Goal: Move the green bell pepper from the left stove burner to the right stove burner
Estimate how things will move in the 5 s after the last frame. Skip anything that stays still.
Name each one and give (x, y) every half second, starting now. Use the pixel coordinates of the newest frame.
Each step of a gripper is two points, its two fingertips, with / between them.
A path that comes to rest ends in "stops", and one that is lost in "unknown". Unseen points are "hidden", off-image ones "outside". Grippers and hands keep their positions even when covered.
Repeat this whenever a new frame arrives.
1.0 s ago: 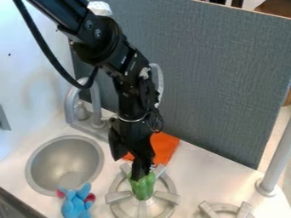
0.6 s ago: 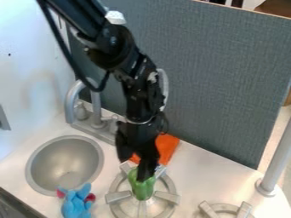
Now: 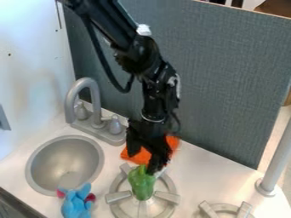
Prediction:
green bell pepper: (142, 183) (142, 183) (142, 183) (148, 183) (176, 183) (204, 183) (220, 216) hidden hidden (236, 216) (238, 216)
black robot gripper: (131, 156)/(150, 174) (132, 159)/(149, 176) (132, 166)/(143, 178) (138, 173)/(144, 179) (166, 173)/(171, 178) (194, 173)/(199, 178) (209, 207)/(214, 211) (218, 216)/(222, 216) (229, 216)/(233, 216) (225, 209)/(236, 216) (206, 185)/(225, 214)

